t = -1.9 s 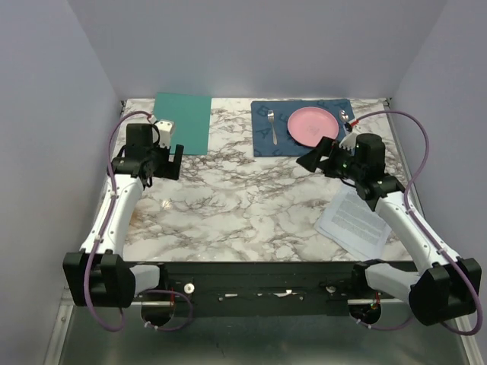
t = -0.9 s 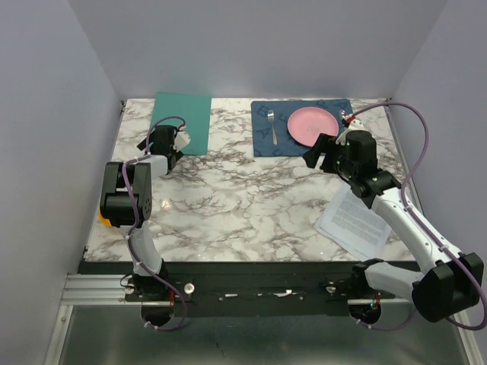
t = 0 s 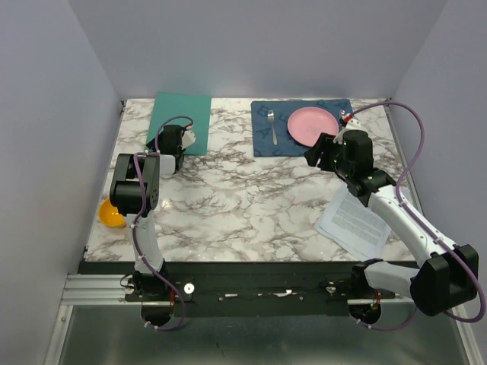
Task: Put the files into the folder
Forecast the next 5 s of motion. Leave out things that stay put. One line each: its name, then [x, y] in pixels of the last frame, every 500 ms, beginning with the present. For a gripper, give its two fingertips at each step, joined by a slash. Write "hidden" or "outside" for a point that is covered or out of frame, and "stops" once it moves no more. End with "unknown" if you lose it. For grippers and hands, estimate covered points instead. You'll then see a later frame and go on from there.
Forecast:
teal folder: [180, 124] [180, 123] [182, 121] [190, 127] [198, 144] [198, 156] [198, 160] [198, 160] [201, 160] [222, 167] [231, 187]
robot's left gripper: [149, 143]/[158, 154] [154, 147]/[158, 151] [157, 144]/[157, 144] [164, 145]/[164, 145] [171, 170]/[171, 170] [173, 187]/[173, 187] [174, 188]/[174, 188] [175, 189]/[175, 189] [178, 189]/[178, 189] [180, 189]/[180, 189] [161, 180]/[170, 183]
robot's right gripper: [306, 153]/[320, 155] [307, 155]/[318, 157] [307, 156]/[314, 157] [305, 156]/[309, 157] [258, 178]/[273, 180] [227, 171]/[237, 176] [230, 181]/[241, 185] [233, 182]/[244, 186] [229, 184]/[233, 187] [252, 173]/[252, 173] [276, 206]/[276, 206]

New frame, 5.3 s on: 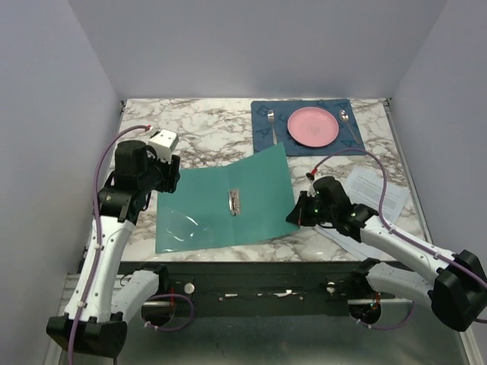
printed paper sheet: [364, 212] [364, 212] [364, 212] [364, 212] [364, 212] [364, 212] [348, 210] [303, 202] [272, 195] stops
printed paper sheet: [362, 215] [362, 215] [362, 215] [362, 215] [362, 215] [362, 215] [346, 213] [303, 206] [272, 200] stops
robot's left gripper: [167, 171]/[180, 175] [188, 171]/[201, 177] [183, 170]/[196, 177] [181, 172]/[194, 179] [180, 174]/[193, 180] [178, 174]/[192, 181] [177, 175]/[190, 182] [177, 180]/[189, 186] [177, 180]/[189, 186] [177, 179]/[189, 186] [171, 181]/[183, 188]
robot's right gripper: [288, 218]/[288, 218] [294, 214]/[316, 219] [315, 216]/[333, 218] [313, 223]/[330, 225] [313, 223]/[326, 225] [317, 225]/[323, 225] [316, 226]/[316, 226] [267, 230]/[267, 230] [249, 232]/[264, 223] [288, 176]/[304, 176] [286, 180]/[293, 180]

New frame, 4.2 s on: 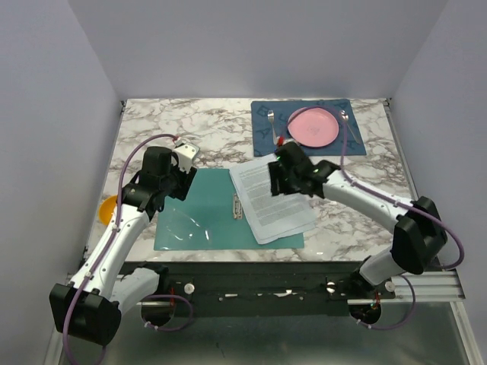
robot's left gripper: [177, 180]/[189, 186] [174, 179]/[186, 186] [167, 184]/[179, 191] [150, 192]/[161, 198] [149, 198]/[160, 203] [150, 197]/[159, 202] [151, 197]/[160, 202] [153, 198]/[161, 203] [153, 200]/[162, 205] stops
robot's right gripper: [272, 190]/[288, 188] [287, 178]/[299, 179] [286, 183]/[294, 184] [289, 180]/[300, 180] [292, 185]/[296, 185] [291, 184]/[301, 185] [293, 186]/[296, 187] [291, 187]/[291, 187] [288, 190]/[292, 190] [287, 193]/[291, 193] [287, 194]/[292, 195]

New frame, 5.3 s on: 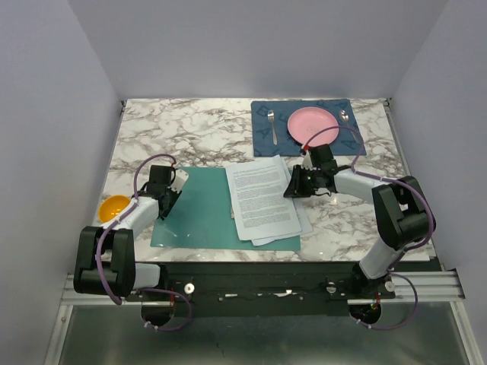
teal folder: [227, 208] [227, 208] [227, 208] [227, 208] [227, 208] [235, 208] [254, 208] stops
printed paper sheet: [263, 198] [255, 193] [248, 187] [241, 187] [235, 191] [239, 189] [245, 192] [239, 191] [231, 191] [224, 196] [219, 200]
printed paper sheet: [272, 201] [272, 201] [272, 201] [272, 201] [272, 201] [279, 201] [298, 200] stops
robot's left gripper: [155, 203]/[163, 208] [155, 203]/[163, 208] [172, 201]/[178, 206] [156, 192]/[164, 196] [144, 202]/[151, 208] [161, 198]/[168, 206] [179, 200]/[185, 209] [181, 204]/[187, 212] [181, 205]/[187, 213] stops
robot's right gripper: [285, 194]/[288, 195] [280, 188]/[280, 188] [265, 176]/[265, 176] [254, 179]/[254, 179] [250, 184]/[250, 184] [254, 182]/[254, 182] [263, 186]/[263, 186] [257, 185]/[257, 185] [247, 189]/[247, 189] [241, 191]/[241, 191] [236, 196]/[236, 196]

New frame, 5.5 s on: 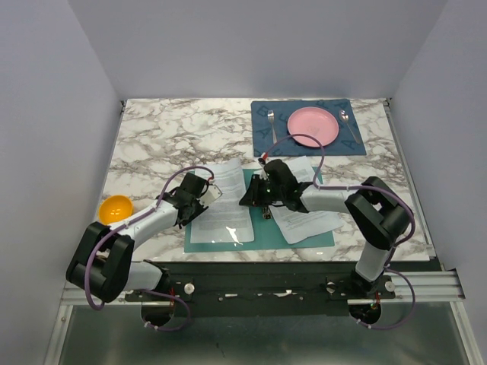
robot's left gripper: [179, 209]/[185, 216] [179, 209]/[185, 217] [179, 210]/[185, 217] [178, 212]/[184, 219] [178, 212]/[184, 219] [178, 212]/[184, 219] [178, 212]/[184, 219] [178, 212]/[184, 219] [176, 210]/[182, 218] [192, 174]/[199, 180] [226, 184]/[231, 190]
robot's right gripper: [240, 203]/[243, 203] [248, 210]/[251, 210] [248, 211]/[248, 211] [240, 208]/[240, 208] [240, 217]/[240, 217] [238, 216]/[238, 216] [243, 219]/[243, 219] [238, 216]/[238, 216] [232, 218]/[241, 216] [250, 210]/[259, 209] [263, 214]/[271, 214]

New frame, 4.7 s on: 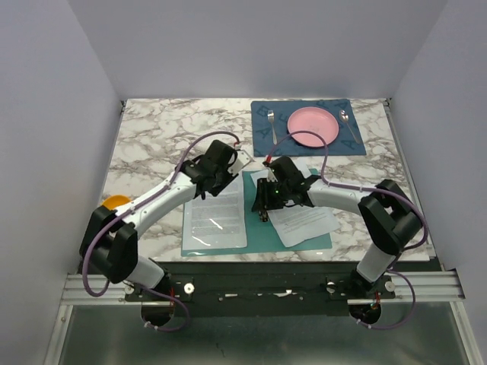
teal folder: [254, 211] [254, 211] [254, 211] [254, 211] [254, 211] [250, 206] [247, 204] [247, 204] [247, 204] [245, 203] [239, 200]
printed paper sheet: [215, 208] [215, 208] [215, 208] [215, 208] [214, 208] [210, 203] [208, 201] [208, 201] [208, 201] [204, 199] [199, 195]
printed paper sheet: [297, 202] [302, 199] [306, 197] [308, 196] [309, 196] [306, 197] [305, 197] [304, 197] [304, 197] [302, 198] [296, 198]
robot's left gripper: [211, 180]/[217, 186] [226, 188]/[231, 194] [220, 188]/[224, 193] [234, 170]/[240, 177] [226, 174]/[232, 181] [218, 177]/[225, 184] [214, 175]/[227, 189] [231, 188]/[236, 193] [244, 196]/[248, 199] [246, 199]/[249, 202] [239, 194]/[245, 198]
robot's right gripper: [253, 209]/[261, 208] [269, 215]/[277, 216] [275, 212]/[277, 212] [258, 211]/[271, 211] [255, 207]/[263, 206] [254, 204]/[256, 204] [243, 192]/[257, 194] [261, 207]/[265, 208] [259, 209]/[261, 210] [257, 210]/[257, 210] [252, 207]/[252, 207]

